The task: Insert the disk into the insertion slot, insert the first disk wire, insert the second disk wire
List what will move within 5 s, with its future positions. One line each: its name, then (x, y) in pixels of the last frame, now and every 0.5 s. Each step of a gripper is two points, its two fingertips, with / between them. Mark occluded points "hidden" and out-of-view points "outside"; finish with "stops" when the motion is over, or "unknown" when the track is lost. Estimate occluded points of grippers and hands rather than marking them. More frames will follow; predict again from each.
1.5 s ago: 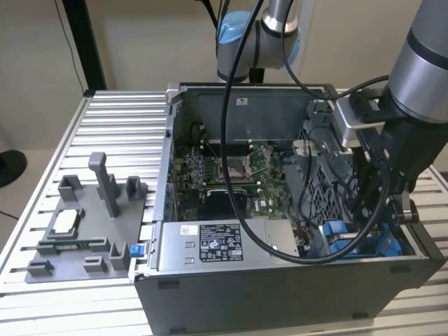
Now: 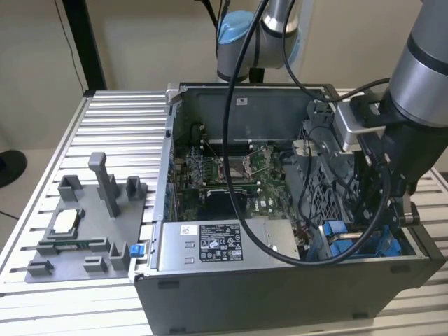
robot gripper: (357, 214)/(360, 221) (357, 215)/(359, 222) (356, 216)/(359, 223) (356, 217)/(359, 224) (356, 218)/(358, 225) (354, 216)/(359, 226) (353, 213)/(360, 227) (356, 206)/(363, 220) (361, 196)/(368, 210) (367, 184)/(374, 198) (371, 178)/(377, 189)

